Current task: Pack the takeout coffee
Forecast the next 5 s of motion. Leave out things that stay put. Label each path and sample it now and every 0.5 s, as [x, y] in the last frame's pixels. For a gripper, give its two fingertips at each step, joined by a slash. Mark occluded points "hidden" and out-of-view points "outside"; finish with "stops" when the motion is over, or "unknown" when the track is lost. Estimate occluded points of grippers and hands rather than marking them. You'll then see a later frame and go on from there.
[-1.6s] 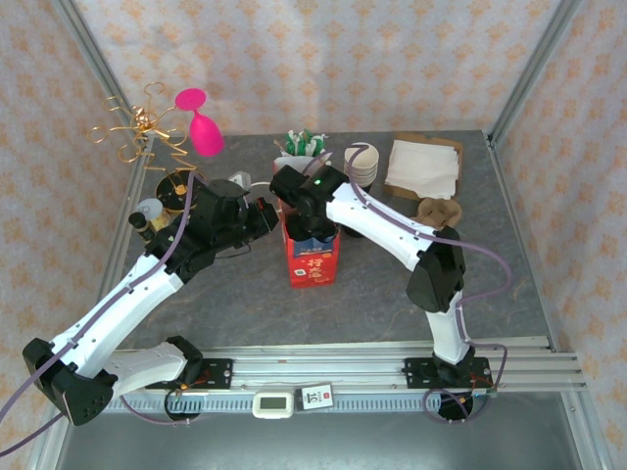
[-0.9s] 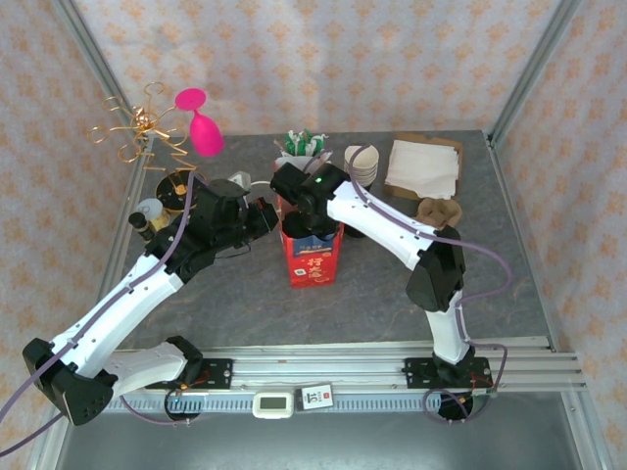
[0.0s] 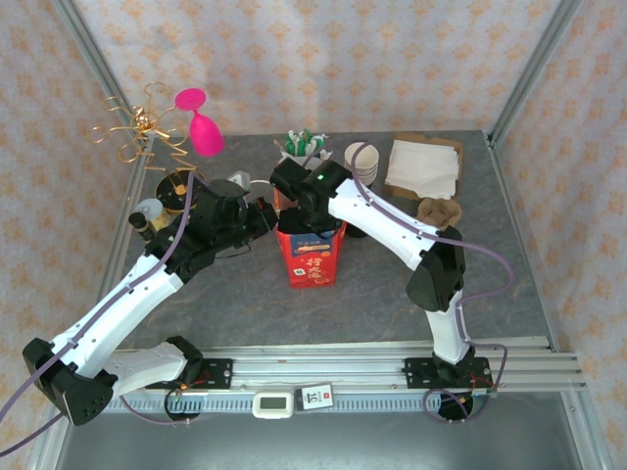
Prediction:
robot's right gripper: [290, 238]/[325, 236] [289, 238]/[326, 236] [289, 235]/[328, 234] [290, 231]/[328, 230] [293, 230]/[327, 229] [295, 231]/[325, 229] [294, 230]/[327, 229] [294, 230]/[327, 229] [295, 228]/[327, 227] stops

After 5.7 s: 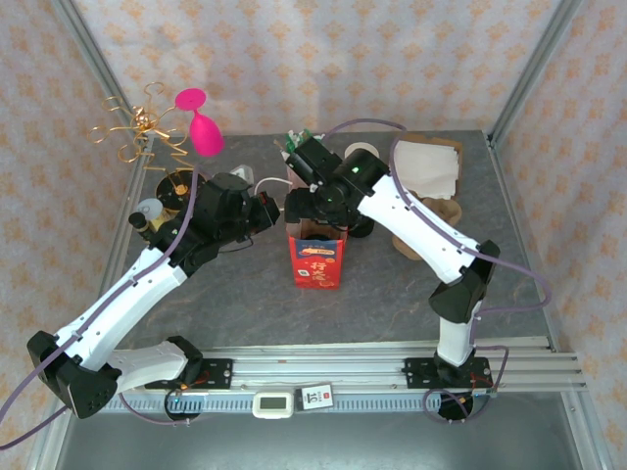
green straw: [298, 150] [298, 150] [298, 150] [298, 150] [298, 150] [298, 150] [298, 150] [298, 150] [298, 148] [295, 137] [283, 116]
robot's left gripper: [276, 207]/[276, 207] [273, 200]/[274, 200] [266, 185]/[267, 184] [259, 169]/[262, 168] [258, 152]/[268, 150] [277, 134]/[288, 132] [279, 138]/[286, 137] [283, 134]/[285, 134] [285, 125]/[285, 125] [279, 108]/[279, 108] [258, 77]/[258, 77]
robot's right gripper: [295, 217]/[326, 218] [298, 203]/[330, 206] [316, 180]/[348, 185] [332, 158]/[363, 164] [348, 153]/[378, 161] [353, 151]/[382, 158] [356, 149]/[385, 157] [356, 149]/[385, 157] [356, 149]/[385, 156] [361, 144]/[390, 152] [372, 141]/[401, 152]

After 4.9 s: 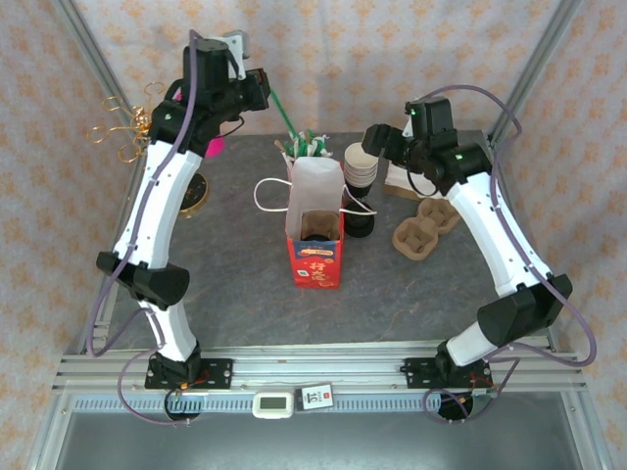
green straw: [284, 115] [279, 121] [304, 178] [315, 208] [316, 221] [316, 231] stops
white napkin: [422, 168] [422, 168] [422, 168] [422, 168] [422, 168] [422, 168] [422, 168] [423, 168] [427, 167] [431, 166] [426, 155]
robot's left gripper: [263, 81]/[263, 81] [255, 95]/[255, 95] [298, 159]/[298, 159] [293, 159]/[306, 160] [294, 154]/[306, 155] [295, 151]/[308, 152] [295, 151]/[308, 152] [295, 151]/[307, 152] [295, 151]/[307, 152] [292, 150]/[308, 152] [317, 150]/[342, 164]
robot's right gripper: [370, 140]/[399, 151] [395, 148]/[421, 163] [399, 157]/[425, 174] [443, 163]/[465, 189] [443, 183]/[457, 204] [448, 178]/[458, 195] [446, 176]/[455, 191] [446, 176]/[452, 186] [445, 182]/[446, 184] [450, 157]/[450, 157] [437, 115]/[437, 115]

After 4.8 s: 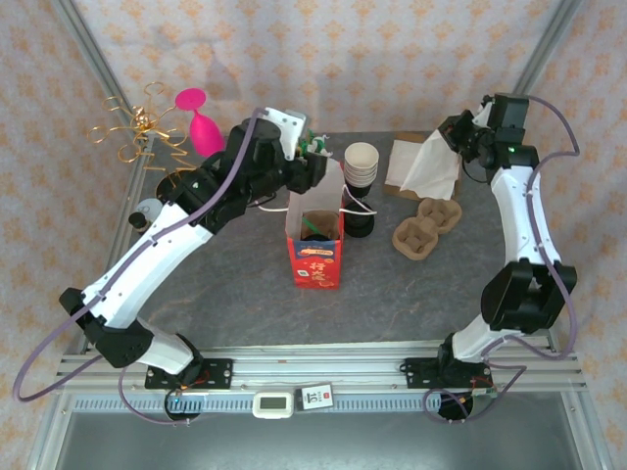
white napkin: [433, 165] [412, 140] [414, 131] [408, 116] [379, 143] [345, 180] [326, 193] [329, 170] [308, 148] [313, 180] [315, 206]
robot's left gripper: [299, 150]/[321, 157] [351, 141]/[380, 161] [384, 142]/[397, 150] [382, 116]/[383, 116] [321, 116]/[321, 116] [319, 156]/[319, 156] [326, 168]/[326, 168] [273, 132]/[301, 157] [223, 172]/[255, 172] [227, 189]/[256, 184] [229, 188]/[259, 184]
robot's right gripper: [441, 128]/[441, 128] [424, 110]/[424, 110] [421, 108]/[421, 108] [416, 122]/[420, 126] [417, 136]/[439, 129] [350, 168]/[365, 133] [319, 181]/[320, 173] [339, 155]/[339, 155] [319, 145]/[319, 145] [324, 173]/[324, 173] [314, 192]/[325, 193]

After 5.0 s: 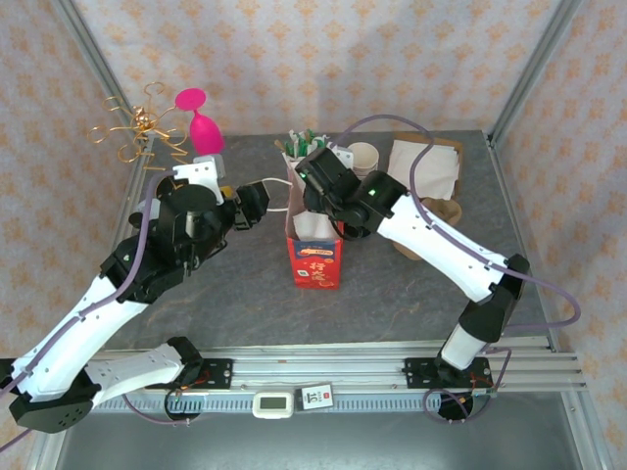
white napkin: [422, 168] [422, 168] [422, 168] [422, 168] [422, 168] [422, 168] [422, 167] [407, 157] [382, 142] [357, 126] [349, 127]
robot's left gripper: [229, 188]/[259, 184] [232, 186]/[262, 182] [233, 185]/[262, 181] [261, 180]/[290, 180] [274, 174]/[305, 177] [267, 170]/[299, 172] [265, 169]/[298, 171] [259, 164]/[295, 169] [274, 151]/[311, 166] [317, 136]/[345, 150] [326, 134]/[327, 134]
robot's right gripper: [314, 192]/[325, 193] [314, 171]/[331, 174] [309, 170]/[322, 171] [423, 153]/[443, 166] [450, 195]/[463, 211] [443, 185]/[453, 196] [446, 182]/[447, 183] [445, 149]/[445, 149] [404, 104]/[404, 104] [358, 105]/[358, 105] [359, 108]/[362, 109]

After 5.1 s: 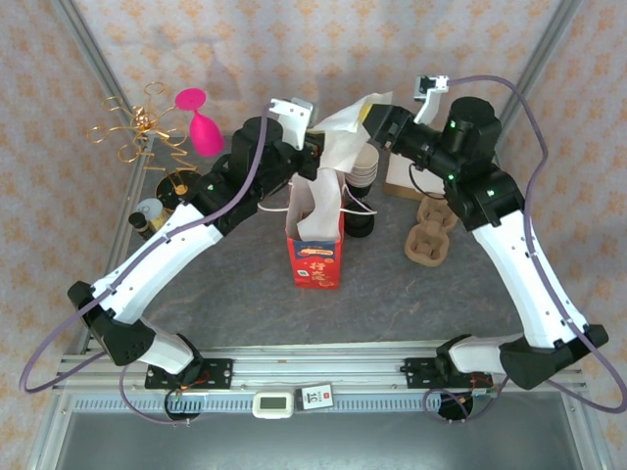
white napkin: [320, 206] [320, 206] [320, 206] [320, 206] [320, 206] [320, 206] [320, 206] [319, 211] [318, 213] [317, 223] [315, 223]
white napkin: [348, 128] [321, 167] [315, 187] [313, 188] [317, 186] [321, 163] [310, 162] [316, 180] [333, 177] [319, 205] [316, 204]
robot's left gripper: [320, 132]/[320, 132] [300, 148]/[301, 149] [303, 158]/[303, 158] [313, 166]/[313, 166] [312, 166]/[313, 167] [258, 139]/[282, 163] [235, 166]/[263, 171] [235, 182]/[262, 182] [237, 182]/[264, 182] [241, 182]/[269, 182] [245, 181]/[273, 182]
robot's right gripper: [362, 111]/[368, 113] [365, 120]/[386, 113] [318, 185]/[329, 154] [312, 191]/[321, 156] [313, 178]/[314, 173] [329, 162]/[329, 162] [322, 156]/[322, 156] [331, 180]/[331, 180] [337, 177]/[337, 177] [318, 202]/[330, 203] [315, 181]/[323, 182]

